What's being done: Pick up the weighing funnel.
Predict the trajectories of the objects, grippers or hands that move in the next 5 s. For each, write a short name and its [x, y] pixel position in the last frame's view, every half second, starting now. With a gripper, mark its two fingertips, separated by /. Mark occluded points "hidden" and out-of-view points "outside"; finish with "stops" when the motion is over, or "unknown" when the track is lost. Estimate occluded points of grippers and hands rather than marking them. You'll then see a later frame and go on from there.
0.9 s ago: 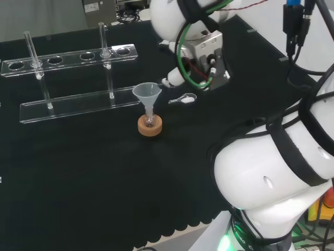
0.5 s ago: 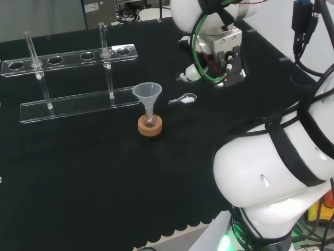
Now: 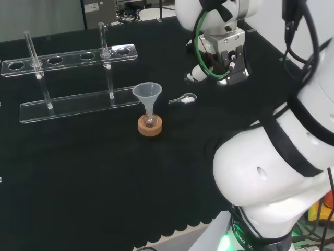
robot gripper: [186, 79]/[187, 48] [186, 85]/[187, 58] [185, 92]/[186, 67] [184, 99]/[184, 76] [184, 102]/[183, 80] [184, 104]/[184, 83] [185, 105]/[185, 84] [185, 105]/[185, 85] stops

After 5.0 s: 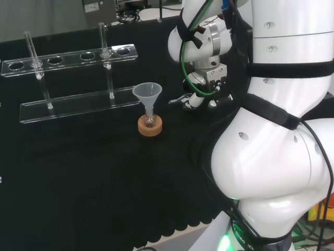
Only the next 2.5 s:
small glass weighing funnel: [183, 99] [183, 99] [183, 98] [186, 94] [188, 84] [190, 75]
robot gripper: [185, 107]/[184, 87] [185, 107]/[184, 89] [186, 105]/[185, 94] [189, 100]/[188, 92] [192, 91]/[190, 83] [194, 83]/[193, 74]

